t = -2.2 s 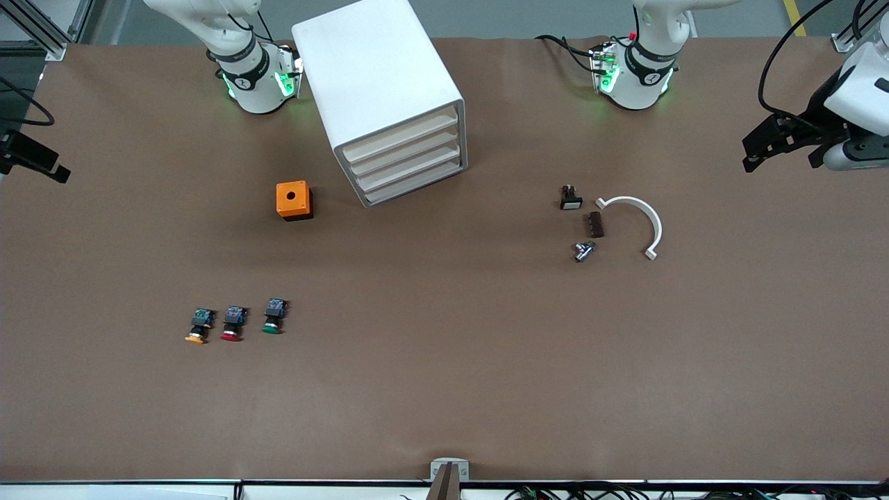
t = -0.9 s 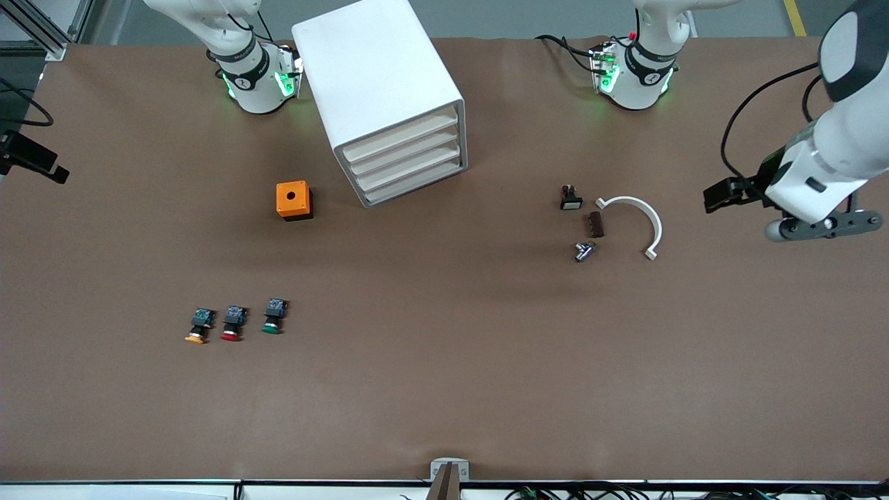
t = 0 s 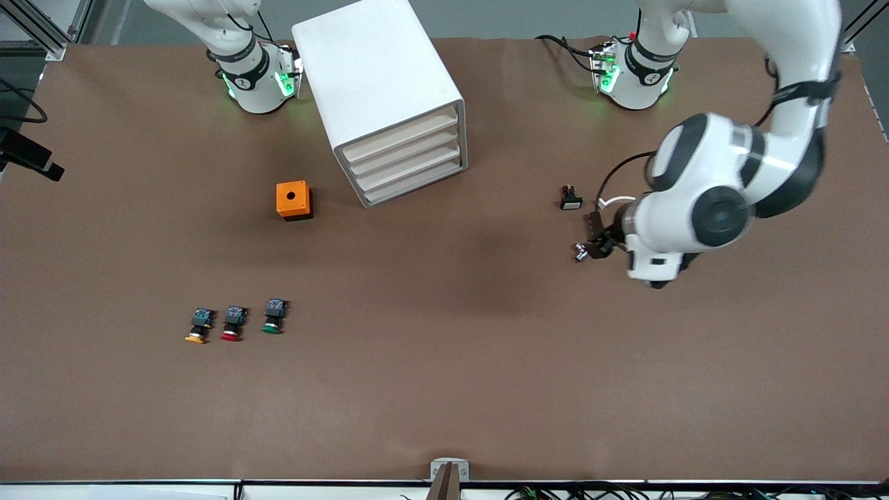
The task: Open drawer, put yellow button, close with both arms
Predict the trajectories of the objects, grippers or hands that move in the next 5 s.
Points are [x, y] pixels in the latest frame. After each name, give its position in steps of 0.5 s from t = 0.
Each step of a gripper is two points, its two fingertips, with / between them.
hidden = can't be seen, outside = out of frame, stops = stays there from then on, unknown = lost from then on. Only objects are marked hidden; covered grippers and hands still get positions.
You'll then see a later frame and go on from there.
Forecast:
yellow push button: [200, 326] [200, 326] [200, 326] [200, 326] [200, 326] [200, 326] [200, 326] [197, 329] [175, 323] [207, 295] [261, 259]
white drawer: [381, 89] [381, 89] [381, 89] [381, 89] [381, 89] [381, 89] [381, 89] [381, 89] [394, 120] [402, 139] [406, 150]
robot's left gripper: [594, 242]/[626, 212] [551, 252]/[577, 220] [511, 238]/[524, 201] [481, 206]/[487, 169] [463, 195]/[460, 165] [440, 172]/[432, 150] [426, 150]/[419, 131] [415, 133]/[412, 124] [427, 153]/[426, 149] [451, 203]/[449, 192] [470, 240]/[469, 208]
robot's right gripper: [7, 167]/[59, 176] [16, 169]/[68, 177] [66, 220]/[112, 228] [113, 260]/[154, 268] [154, 301]/[190, 308] [182, 311]/[216, 317] [182, 314]/[214, 320] [194, 317]/[208, 319] [175, 317]/[190, 321] [195, 274]/[208, 285] [265, 236]/[276, 252]

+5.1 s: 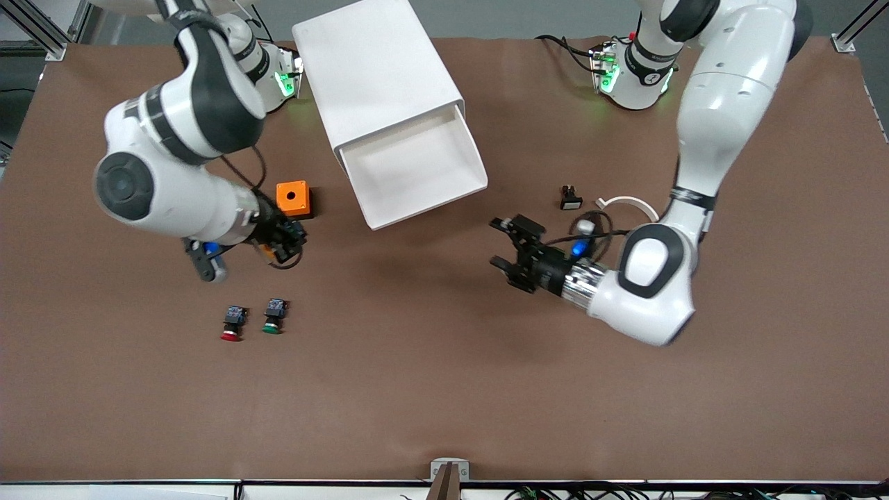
yellow push button: [275, 250] [354, 214] [404, 193] [413, 192] [413, 193] [414, 194] [414, 194] [414, 194] [414, 194] [414, 194] [404, 169]
white drawer: [407, 153] [407, 153] [407, 153] [407, 153] [407, 153] [407, 153] [407, 153] [407, 153] [407, 153] [407, 153] [397, 127]
robot's left gripper: [490, 257]/[490, 222] [577, 299]/[585, 253] [602, 296]/[617, 256] [589, 293]/[617, 260] [563, 278]/[599, 252] [522, 261]/[559, 238] [501, 247]/[534, 219] [483, 250]/[513, 221] [473, 247]/[503, 219] [452, 230]/[484, 203] [420, 195]/[455, 175]
robot's right gripper: [292, 223]/[301, 240] [379, 187]/[385, 205] [421, 176]/[424, 193] [421, 173]/[426, 202] [357, 201]/[368, 244] [245, 224]/[273, 258] [104, 232]/[143, 250] [49, 203]/[99, 210] [31, 183]/[86, 188] [19, 185]/[75, 189] [18, 184]/[74, 189]

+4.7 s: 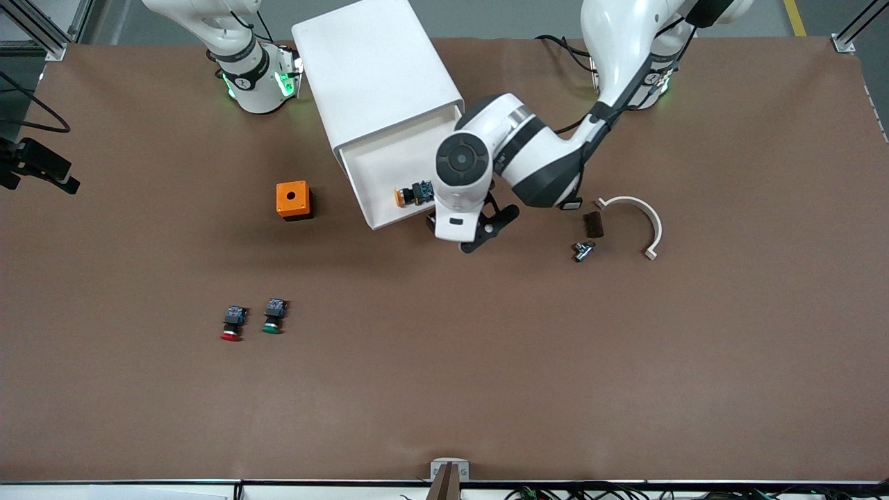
yellow push button: [414, 194] [398, 156] hidden hidden hidden [388, 133] stops
white drawer: [407, 153] [391, 114] [381, 89] stops
robot's left gripper: [442, 221]/[474, 196] [410, 181]/[445, 163] [398, 162]/[434, 147] [393, 155]/[428, 140] [407, 184]/[441, 164] [496, 260]/[532, 233] [581, 268]/[626, 243] [669, 250]/[721, 227] [734, 225]/[793, 211] [771, 195]/[834, 186] [780, 179]/[843, 170]
robot's right gripper: [19, 185]/[74, 189] [18, 184]/[74, 189] [18, 184]/[74, 188] [17, 184]/[73, 188] [9, 182]/[65, 187] [2, 180]/[58, 185] [0, 180]/[57, 185] outside/[57, 183] stops

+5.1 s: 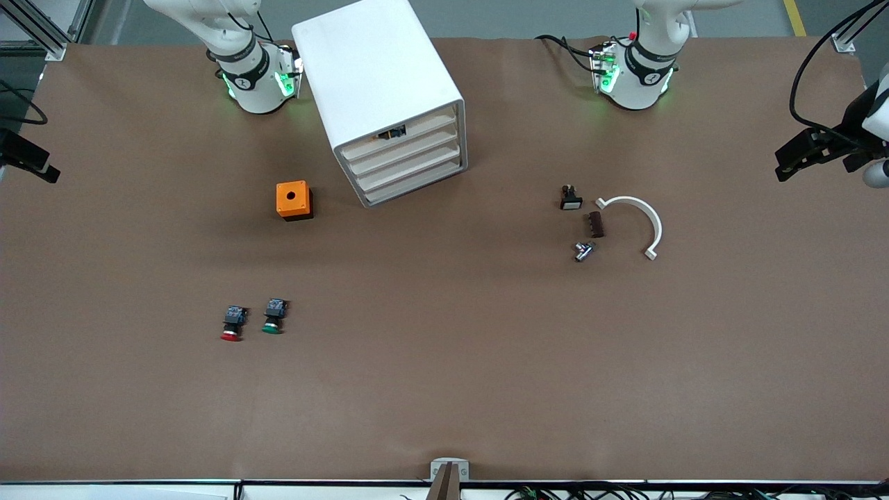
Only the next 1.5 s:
robot's left gripper: [780, 177]/[843, 168] [782, 175]/[844, 166] [783, 170]/[845, 161] [761, 163]/[822, 157]
robot's right gripper: outside/[55, 178] outside/[53, 177] outside/[37, 166] outside/[50, 165]

